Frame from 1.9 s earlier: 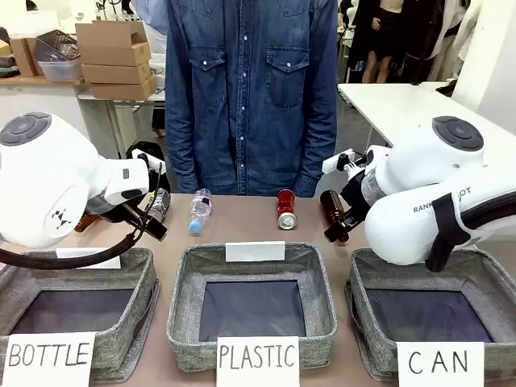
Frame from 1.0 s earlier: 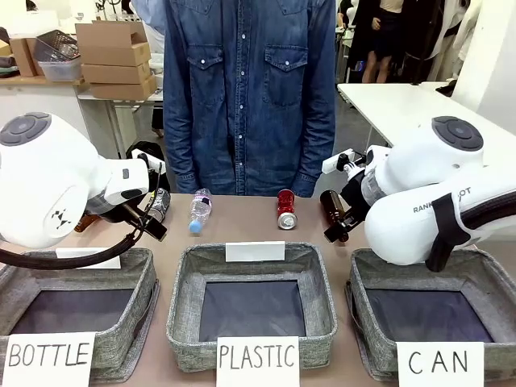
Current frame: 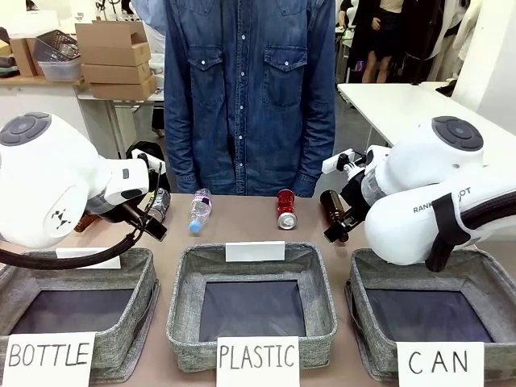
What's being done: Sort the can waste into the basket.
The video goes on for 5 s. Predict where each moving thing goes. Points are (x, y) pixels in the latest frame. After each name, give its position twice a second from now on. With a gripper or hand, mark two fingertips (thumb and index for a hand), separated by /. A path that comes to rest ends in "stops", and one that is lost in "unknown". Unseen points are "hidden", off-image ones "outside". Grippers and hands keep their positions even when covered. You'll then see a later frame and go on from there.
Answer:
amber glass bottle: (99, 206) (99, 206) (99, 206) (99, 206) (99, 206) (99, 206) (99, 206) (99, 206) (143, 165) (195, 89) (200, 62)
left gripper: (158, 224)/(163, 236) (134, 209)/(129, 216) (110, 194)/(96, 195) (79, 166)/(75, 164) (35, 131)/(44, 142) outside (2, 116)/(0, 148) (17, 127)/(0, 153) outside outside outside
right gripper: (334, 225)/(327, 237) (331, 204)/(329, 215) (328, 183)/(331, 193) (346, 162)/(364, 175) (399, 122)/(420, 156) (459, 76)/(459, 139) (453, 85)/(454, 146) stops
hand on the left: outside outside outside outside outside outside (209, 174)/(206, 188) (135, 197)/(111, 203) (159, 169)/(133, 170) (198, 93)/(188, 90) (193, 45)/(196, 42)

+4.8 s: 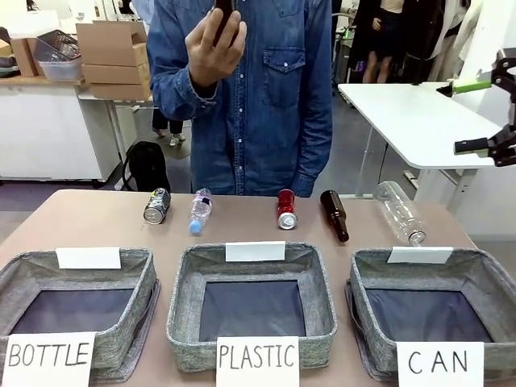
amber glass bottle: (223, 20) (165, 124) (107, 227) (60, 311) (56, 311) stops
large clear plastic bottle: (399, 213) (399, 213) (399, 213) (399, 213) (399, 213) (399, 213) (399, 213) (399, 213) (400, 213) (323, 133) (244, 46)
left gripper: outside outside outside outside outside (116, 152)/(84, 160) (158, 174)/(128, 184) (167, 183)/(137, 191) (167, 191)/(135, 198) (165, 198)/(138, 202) (163, 202)/(142, 203)
hand on the left: (208, 16)/(218, 10) (171, 88)/(163, 89) (134, 161)/(108, 167) (113, 216)/(77, 226) (156, 202)/(139, 210) (184, 193)/(178, 200) (190, 193)/(183, 201) (199, 193)/(191, 201) stops
hand on the right: outside outside outside outside outside (277, 194)/(283, 202) (280, 196)/(286, 203) (296, 174)/(301, 182) (360, 197)/(388, 197) (316, 130)/(322, 147) (257, 52)/(234, 82)

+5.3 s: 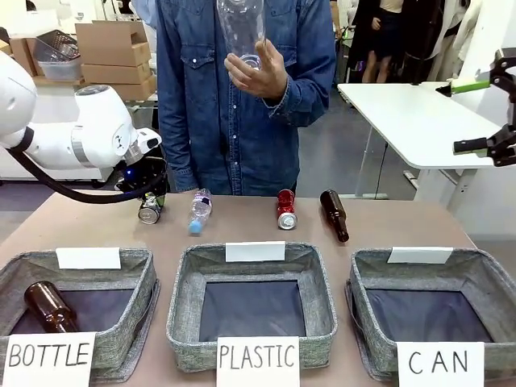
black and silver can: (152, 206) (88, 183) (73, 192) (70, 209) (66, 225) (129, 230) (291, 280) (394, 259) (450, 266) (455, 298) (451, 327)
small plastic bottle with blue cap: (200, 210) (200, 210) (200, 210) (200, 210) (200, 210) (200, 210) hidden (200, 210) (200, 210) (203, 209) (216, 182)
large clear plastic bottle: (242, 24) (241, 101) (242, 170) (244, 238) (246, 306) stops
left gripper: (162, 202)/(143, 202) (105, 177)/(83, 179) (91, 187)/(72, 185) (87, 206)/(74, 200) (84, 225)/(76, 214) (146, 233)/(137, 218) (309, 296)/(303, 268) (412, 272)/(406, 248) (463, 279)/(459, 255) (478, 285)/(470, 260) (478, 288)/(465, 262)
hand on the left: (199, 192)/(191, 201) (196, 192)/(189, 201) outside outside outside outside outside outside outside outside (223, 170)/(210, 185)
hand on the right: (259, 43)/(229, 56) (264, 98)/(238, 140) (259, 146)/(243, 187) (253, 191)/(245, 226) (246, 236)/(248, 264) (267, 155)/(268, 164) (282, 192)/(289, 199) outside outside outside outside

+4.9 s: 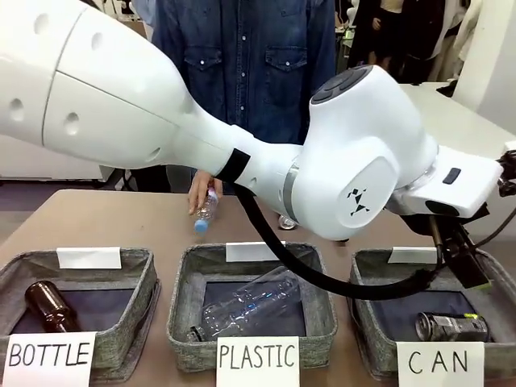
small plastic bottle with blue cap: (206, 208) (254, 79) hidden hidden hidden (241, 59) (229, 157) (210, 295) (223, 293) stops
left gripper: (485, 288)/(472, 262) (447, 288)/(437, 264) (411, 281)/(403, 255) (295, 240)/(294, 216) (178, 199)/(185, 178) (73, 160)/(87, 150) (24, 136)/(38, 161) (9, 129)/(25, 167) (14, 125)/(30, 163) stops
right gripper: outside outside outside outside outside outside (390, 153)/(406, 215) (359, 123)/(375, 194) (355, 133)/(373, 202) (355, 136)/(374, 204) (337, 162)/(371, 204)
hand on the left: (219, 196)/(199, 210) (239, 69)/(254, 85) (223, 43)/(244, 50) (223, 44)/(244, 50) (223, 45)/(244, 50) (222, 57)/(240, 65) (224, 136)/(223, 160) (233, 253)/(218, 274) (220, 186)/(214, 196) (193, 192)/(187, 199) (186, 193)/(180, 200)
hand on the right: outside (253, 81)/(239, 94) outside outside outside outside outside (294, 193)/(300, 200) outside (276, 193)/(282, 201) (276, 193)/(282, 201)

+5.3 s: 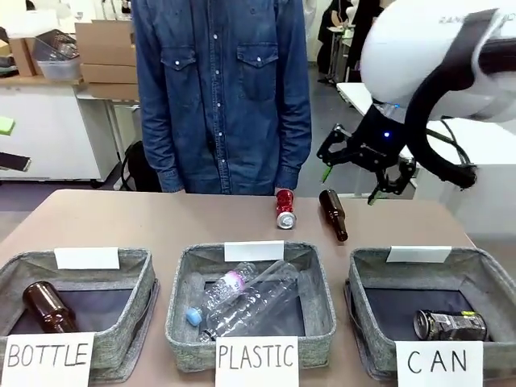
dark brown glass bottle: (334, 214) (334, 214) (334, 214) (336, 212) (311, 161) (248, 47) (246, 40) (223, 35) (152, 121) (103, 279) (98, 300)
right gripper: (323, 181)/(369, 203) (312, 178)/(360, 202) (319, 179)/(362, 190) (340, 179)/(380, 187) (363, 188)/(400, 190) (373, 185)/(407, 189) (373, 175)/(407, 179) (371, 174)/(403, 180) (383, 174)/(415, 184) (330, 176)/(365, 184) (291, 179)/(322, 185)
hand on the left: (185, 193)/(178, 200) (201, 193)/(193, 201) (201, 193)/(193, 201) (200, 193)/(192, 201) (200, 194)/(192, 201) (200, 195)/(192, 202) (214, 129)/(209, 146) (211, 27)/(217, 48) (153, 115)/(145, 128) (122, 277)/(88, 297) (162, 195)/(149, 211)
hand on the right: (276, 193)/(282, 201) (286, 176)/(285, 182) (324, 194)/(340, 202) (323, 212)/(343, 217) (296, 159)/(320, 164) (229, 48)/(255, 47) (228, 44)/(255, 40) (238, 87)/(248, 83) (277, 168)/(272, 174) (291, 189)/(297, 197) (289, 192)/(296, 199)

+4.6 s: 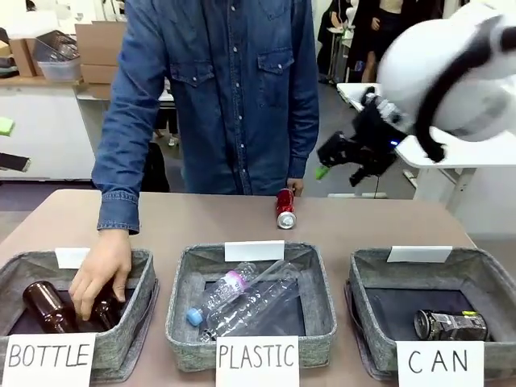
red can: (286, 210) (286, 210) (286, 210) (286, 210) (286, 210) (287, 210) (290, 210) (322, 216) (360, 225) (384, 243) (386, 274)
right gripper: (317, 176)/(352, 184) (285, 180)/(314, 185) (285, 181)/(314, 186) (276, 192)/(306, 196) (269, 202)/(301, 205) (274, 208)/(300, 209) (280, 209)/(300, 210) (308, 218)/(326, 213) (342, 228)/(358, 217) (370, 236)/(385, 223) (387, 240)/(406, 231)
hand on the left: (122, 300)/(85, 318) (172, 168)/(164, 184) (185, 193)/(179, 200) (189, 194)/(183, 201) (197, 194)/(190, 202) (208, 194)/(200, 202) outside outside outside outside outside
hand on the right: (289, 188)/(296, 196) (289, 193)/(296, 199) (281, 193)/(287, 200) outside outside outside outside outside outside outside outside

